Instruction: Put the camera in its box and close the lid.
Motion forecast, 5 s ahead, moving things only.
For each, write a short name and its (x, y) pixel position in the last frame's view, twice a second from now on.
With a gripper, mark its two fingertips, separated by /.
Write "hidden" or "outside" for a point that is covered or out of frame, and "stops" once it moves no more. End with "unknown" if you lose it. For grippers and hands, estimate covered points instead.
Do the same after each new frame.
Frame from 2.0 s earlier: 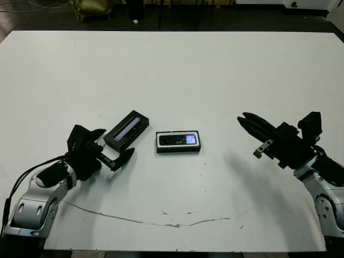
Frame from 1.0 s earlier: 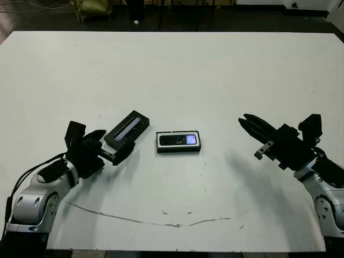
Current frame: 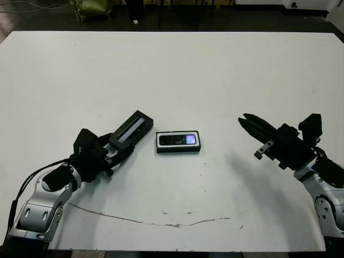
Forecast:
black box lid: (131, 131) (134, 100) (146, 118) (154, 129) (164, 135) (172, 139) (171, 138) (171, 137) (178, 138) (181, 139) (183, 139)
left gripper: (118, 133)/(135, 145) (116, 99)/(133, 118) (129, 111)/(139, 133) (138, 119)/(145, 143) (148, 124)/(153, 149) (157, 129)/(162, 154) (156, 130)/(161, 154) (155, 130)/(160, 153) (162, 130)/(166, 153) (165, 130)/(168, 154) (168, 130)/(170, 154)

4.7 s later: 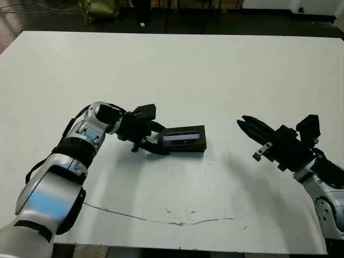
left gripper: (167, 130)/(169, 154) (168, 130)/(170, 154) (171, 129)/(171, 155) (177, 126)/(173, 158) (165, 122)/(161, 157) (148, 123)/(144, 158) (115, 89)/(128, 118) (138, 103)/(148, 123) (162, 117)/(168, 128) (180, 128)/(184, 132) (174, 126)/(178, 129)

